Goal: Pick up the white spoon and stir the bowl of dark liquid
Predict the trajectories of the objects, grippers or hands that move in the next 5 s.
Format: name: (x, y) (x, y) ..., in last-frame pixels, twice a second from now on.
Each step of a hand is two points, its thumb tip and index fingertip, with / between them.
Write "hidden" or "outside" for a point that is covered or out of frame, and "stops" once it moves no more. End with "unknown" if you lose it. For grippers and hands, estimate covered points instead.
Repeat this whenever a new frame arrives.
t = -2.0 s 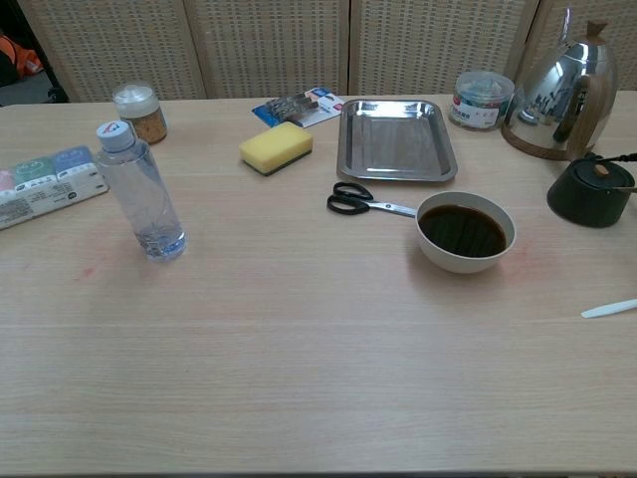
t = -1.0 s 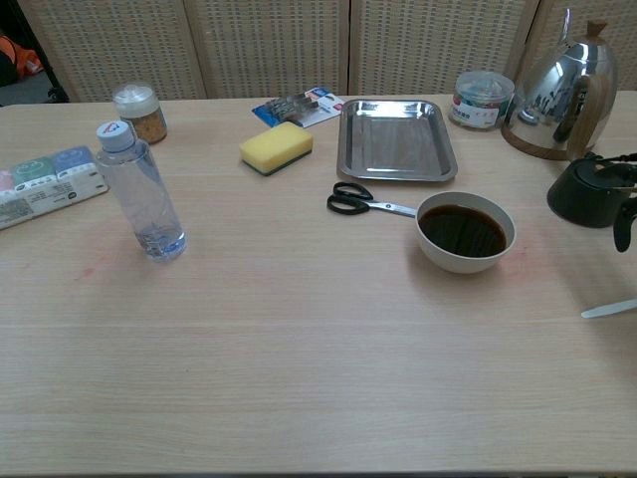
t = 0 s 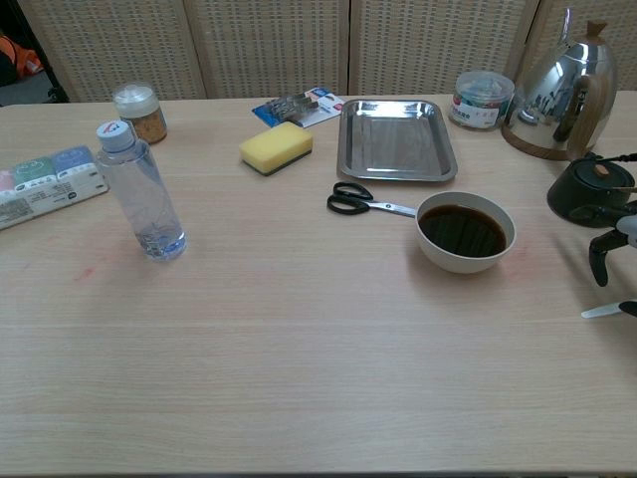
white plastic spoon: (625, 306) (625, 306) (625, 306) (625, 306) (625, 300) (625, 282) (606, 218) (541, 172) (479, 164) (450, 184) (445, 198)
five-fingered robot hand: (620, 306)/(602, 285) (611, 310)/(597, 293) (605, 318)/(592, 303) (602, 317)/(598, 308) (602, 313)/(598, 304) (605, 287)/(600, 275) (583, 214)/(577, 202) (522, 144)/(520, 135) (458, 130)/(458, 121) (428, 156)/(429, 148) (423, 172)/(424, 165)

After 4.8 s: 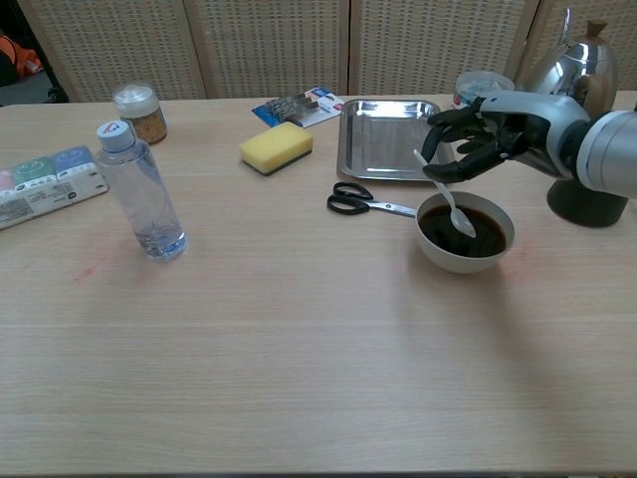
white plastic spoon: (446, 195) (443, 201) (442, 204) (455, 203) (460, 207) (439, 206) (474, 204) (453, 204) (458, 204) (470, 211) (456, 200)
five-fingered robot hand: (424, 169)/(425, 161) (422, 177)/(422, 169) (422, 179)/(423, 172) (436, 178)/(437, 171) (442, 183)/(443, 175) (421, 180)/(422, 173) (467, 179)/(468, 172) (443, 179)/(444, 172) (449, 178)/(450, 171) (462, 187)/(464, 179) (447, 176)/(449, 169)

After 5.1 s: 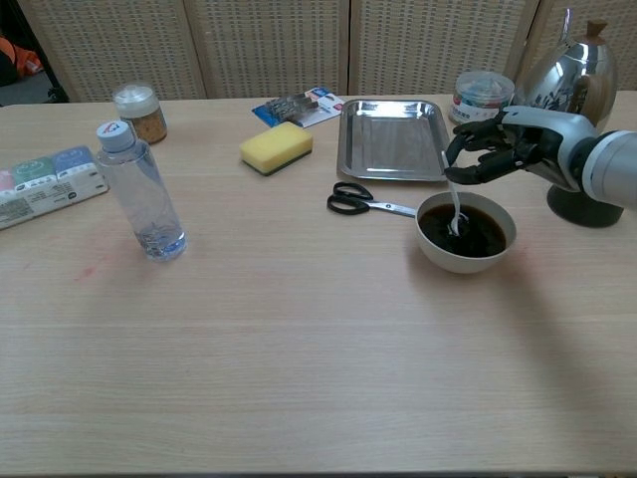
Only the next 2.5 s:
white plastic spoon: (454, 196) (484, 208) (475, 201) (475, 204) (434, 223) (434, 223)
five-fingered robot hand: (445, 172)/(447, 165) (482, 182)/(484, 175) (469, 175)/(471, 168) (467, 186)/(470, 173) (481, 189)/(461, 127) (595, 181)/(551, 71)

